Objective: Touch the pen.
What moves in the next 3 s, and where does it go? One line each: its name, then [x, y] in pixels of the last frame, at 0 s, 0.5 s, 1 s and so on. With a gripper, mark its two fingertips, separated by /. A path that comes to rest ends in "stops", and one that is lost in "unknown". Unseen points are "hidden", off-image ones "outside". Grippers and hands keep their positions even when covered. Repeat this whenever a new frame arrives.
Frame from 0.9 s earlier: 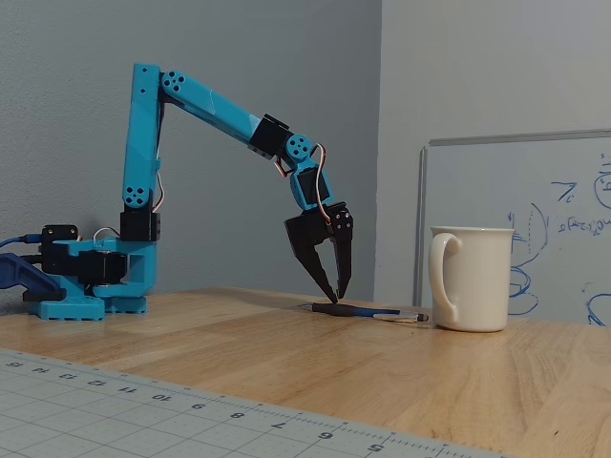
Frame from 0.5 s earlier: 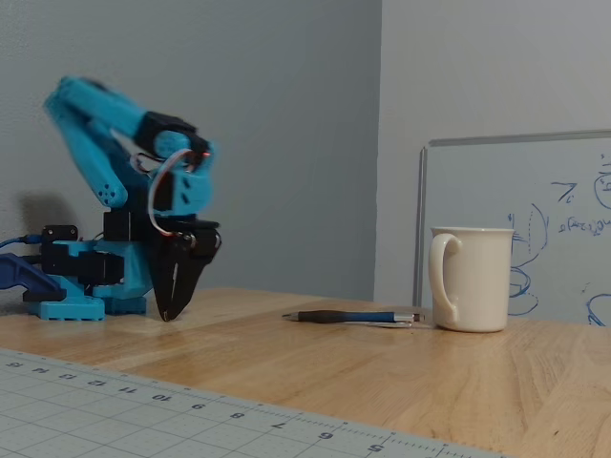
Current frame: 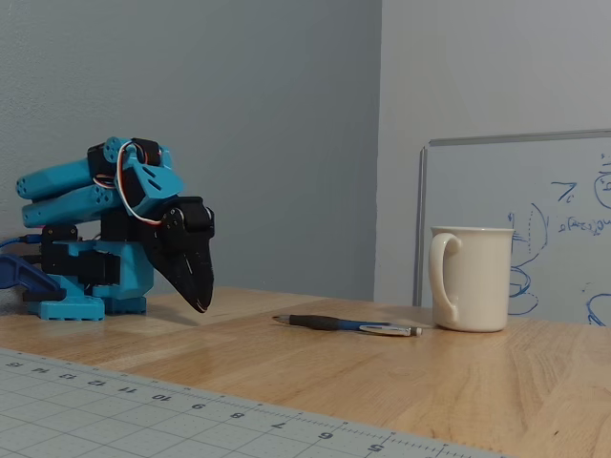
black robot gripper: [201, 312]/[205, 309] [198, 313]/[202, 310] [220, 302]/[223, 297] [260, 293]/[264, 287] [303, 300]/[308, 295] [312, 310]/[317, 304] [311, 319]/[315, 312]

